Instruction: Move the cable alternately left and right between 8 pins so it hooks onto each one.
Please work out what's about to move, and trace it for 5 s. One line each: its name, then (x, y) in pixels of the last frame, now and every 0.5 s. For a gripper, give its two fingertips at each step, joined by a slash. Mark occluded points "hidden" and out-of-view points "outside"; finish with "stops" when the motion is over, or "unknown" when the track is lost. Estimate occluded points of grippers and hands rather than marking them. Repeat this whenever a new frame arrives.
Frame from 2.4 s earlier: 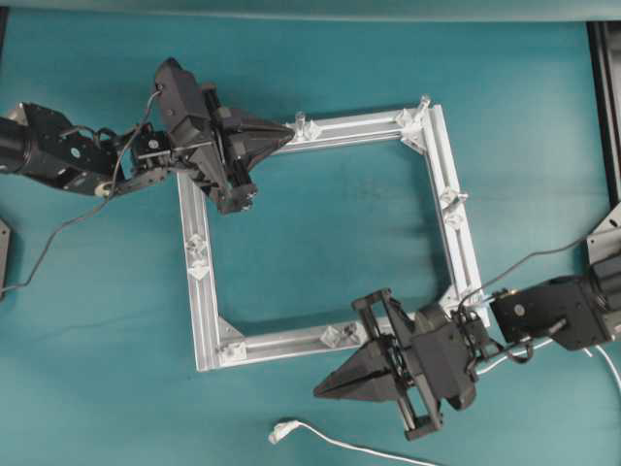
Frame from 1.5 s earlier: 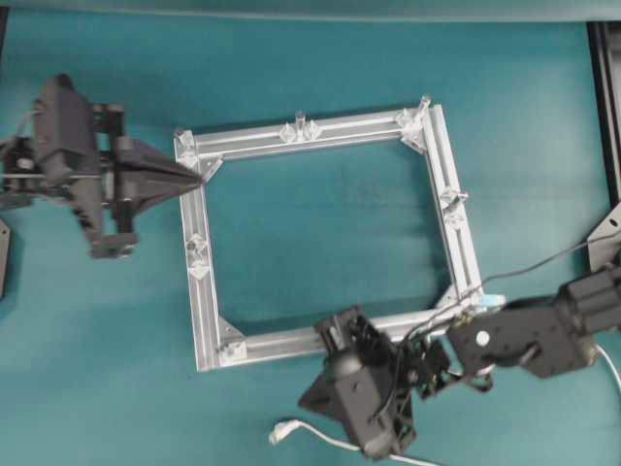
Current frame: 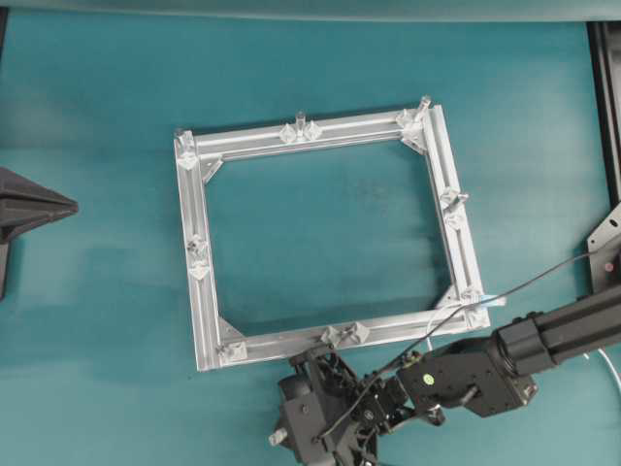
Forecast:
white cable: (498, 413) (503, 410) (508, 402) (510, 382) (482, 369) (469, 370) (457, 378) (439, 378) (419, 369) (411, 363) (403, 357)
robot's right gripper: (287, 443)/(282, 426) (319, 428)/(313, 410) (361, 380)/(358, 362) (385, 277)/(387, 260) (311, 239)/(316, 223) (268, 256)/(273, 239) (264, 362)/(267, 344) (227, 395)/(231, 376) (170, 390)/(175, 371) (157, 328)/(164, 311) (201, 293)/(212, 279)

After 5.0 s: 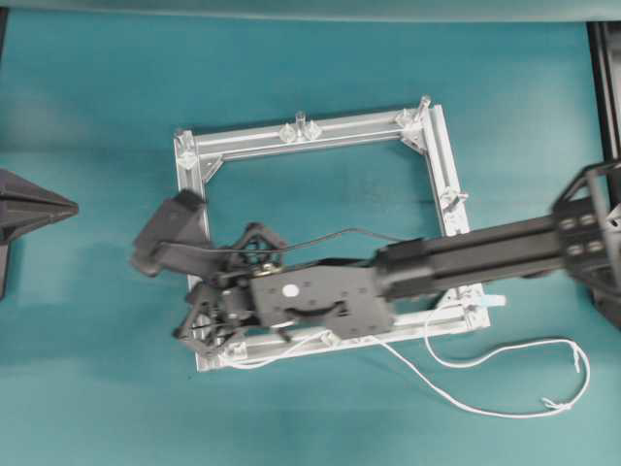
white cable: (403, 357) (383, 347) (364, 336) (347, 327) (332, 322) (317, 318) (312, 314) (308, 311) (304, 307) (302, 300) (301, 297)
robot's right gripper: (202, 293)/(213, 279) (244, 243)/(256, 231) (217, 215)/(228, 203) (174, 201)/(183, 187) (137, 200)/(145, 185) (128, 148)/(137, 134) (128, 115)/(138, 102) (156, 94)/(168, 84) (170, 103)/(183, 94) (210, 136)/(223, 127) (213, 177)/(225, 166)

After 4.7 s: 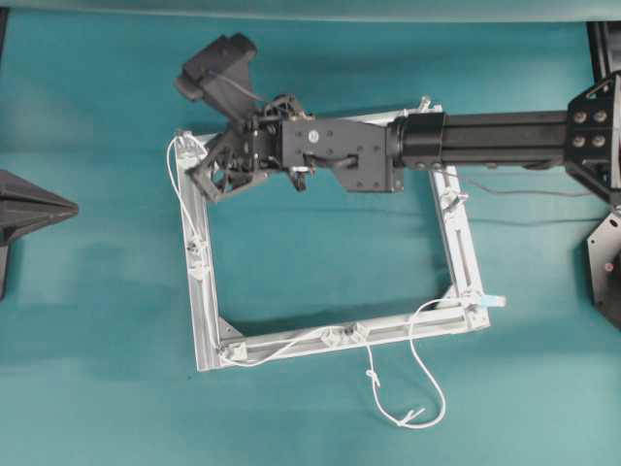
white cable: (301, 297) (301, 297) (297, 291) (292, 280) (289, 267) (290, 252) (292, 241) (294, 236) stops
robot's right gripper: (215, 155)/(227, 145) (211, 183)/(222, 172) (230, 200)/(241, 188) (292, 208)/(302, 196) (338, 198)/(348, 186) (399, 156)/(409, 144) (417, 125)/(425, 112) (423, 92)/(431, 77) (436, 81)/(443, 65) (439, 81)/(445, 65) (434, 89)/(440, 74)

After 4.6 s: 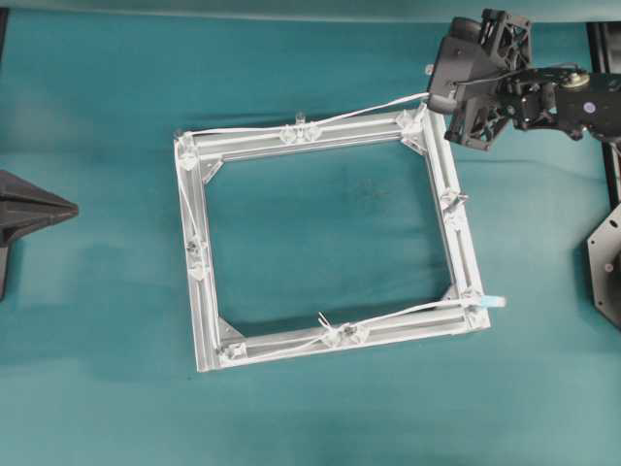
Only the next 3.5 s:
robot's right gripper: (439, 79)/(444, 63) (435, 94)/(441, 78) (435, 117)/(446, 108) (449, 122)/(463, 120) (441, 122)/(476, 119) (478, 125)/(510, 124) (531, 123)/(552, 118) (514, 201)/(524, 167)

